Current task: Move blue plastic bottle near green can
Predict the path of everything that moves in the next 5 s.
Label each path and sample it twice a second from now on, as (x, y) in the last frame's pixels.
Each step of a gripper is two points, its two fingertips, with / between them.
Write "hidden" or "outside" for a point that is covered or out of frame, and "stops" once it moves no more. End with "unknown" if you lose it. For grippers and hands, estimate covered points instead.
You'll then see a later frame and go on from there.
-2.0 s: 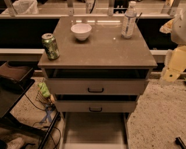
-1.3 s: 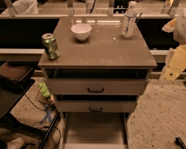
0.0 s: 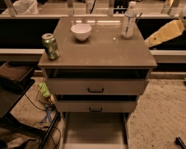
clear plastic water bottle: (129, 21) (129, 21) (129, 21) (129, 21) (129, 21) (129, 21) (129, 21) (129, 21) (129, 21) (128, 21) (123, 21)
yellow-fingered robot gripper: (146, 45)/(146, 42) (144, 37)/(144, 34) (140, 26)/(140, 23) (140, 22)/(140, 18) (134, 20)/(135, 17) (127, 16)/(129, 13) (124, 15)/(125, 12) (121, 16)/(123, 12) (118, 16)/(120, 12) (115, 16)/(117, 12) (117, 16)/(118, 13)

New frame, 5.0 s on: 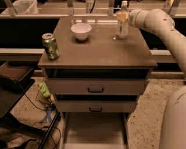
clear plastic water bottle: (123, 21) (122, 19) (120, 17) (117, 14) (110, 6) (106, 4) (96, 10) (87, 21) (80, 31) (75, 37) (73, 41)
yellow-fingered robot gripper: (117, 16)/(118, 13) (116, 15)/(117, 11) (114, 13)/(116, 10) (111, 9)/(112, 7) (103, 1)/(105, 0) (100, 0)/(101, 0) (88, 3)/(91, 0) (80, 16)/(83, 13) (72, 27)/(74, 23) (68, 34)/(70, 30) (65, 39)/(68, 34)

